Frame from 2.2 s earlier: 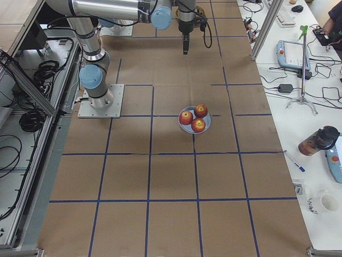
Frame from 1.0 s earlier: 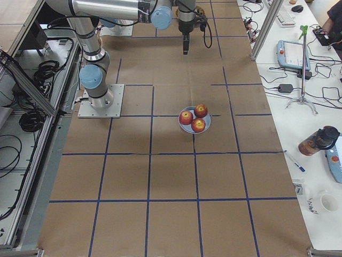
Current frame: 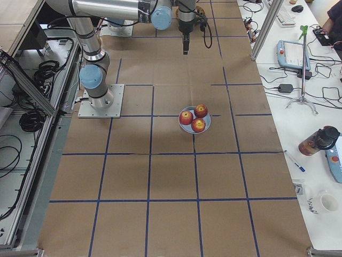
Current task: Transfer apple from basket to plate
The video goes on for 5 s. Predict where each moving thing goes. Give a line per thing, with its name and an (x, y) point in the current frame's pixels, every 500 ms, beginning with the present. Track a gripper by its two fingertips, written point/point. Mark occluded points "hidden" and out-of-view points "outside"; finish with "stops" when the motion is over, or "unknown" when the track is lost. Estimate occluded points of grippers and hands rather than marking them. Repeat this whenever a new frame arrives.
red-yellow apple: hidden hidden hidden hidden hidden (195, 36) (193, 43) (191, 52) stops
robot's left gripper: (193, 0)/(190, 7) (194, 9)/(191, 14) (193, 14)/(190, 19) (195, 12)/(193, 16) (197, 16)/(196, 20) (193, 36)/(192, 40) (190, 50)/(189, 54) (189, 51)/(188, 57) (190, 37)/(189, 45) outside/(184, 8) outside

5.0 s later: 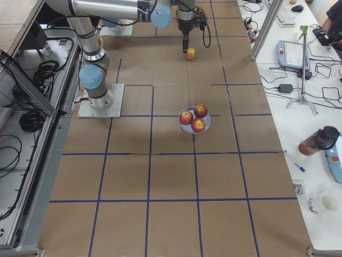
red-yellow apple: (190, 54) (190, 54) (190, 54) (190, 54) (191, 53) (193, 51) (196, 59) (199, 70) (200, 82) (197, 95) (194, 108)
robot's right gripper: (185, 43)/(185, 54) (188, 37)/(188, 47) (190, 40)/(189, 49) (192, 47)/(191, 56) (191, 52)/(190, 60) (192, 53)/(192, 58) (198, 47)/(197, 52) (201, 62)/(202, 68) (199, 92)/(201, 99) (193, 107)/(195, 114) (193, 110)/(195, 118)

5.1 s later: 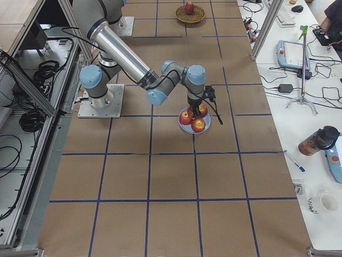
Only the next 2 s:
robot's right gripper: (193, 110)/(195, 118) (197, 104)/(202, 116) (201, 81)/(206, 94) (189, 52)/(190, 64) (183, 43)/(183, 54)

